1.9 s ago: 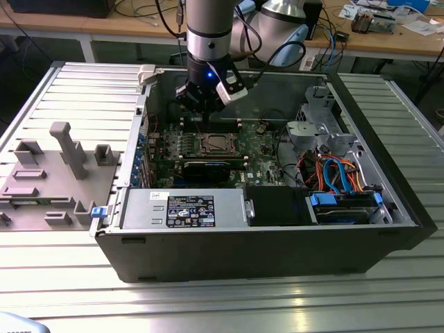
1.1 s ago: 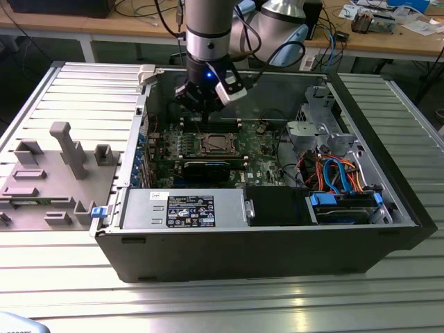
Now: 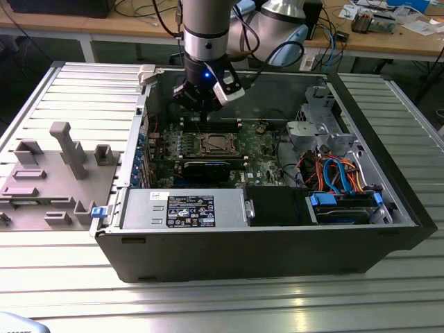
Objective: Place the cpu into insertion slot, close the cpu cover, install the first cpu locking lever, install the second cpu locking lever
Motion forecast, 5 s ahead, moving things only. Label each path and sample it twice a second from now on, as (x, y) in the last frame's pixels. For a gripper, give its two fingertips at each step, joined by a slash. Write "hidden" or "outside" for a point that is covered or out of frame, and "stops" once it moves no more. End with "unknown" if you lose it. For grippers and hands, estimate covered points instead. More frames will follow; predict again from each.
gripper: (203, 122)/(203, 122) (201, 122)/(201, 122) (195, 122)/(195, 122) (190, 122)/(189, 122) (186, 120)/(186, 120) (186, 118)/(186, 118) (188, 118)/(187, 118) (190, 118)/(189, 118) (191, 118)/(191, 118) stops

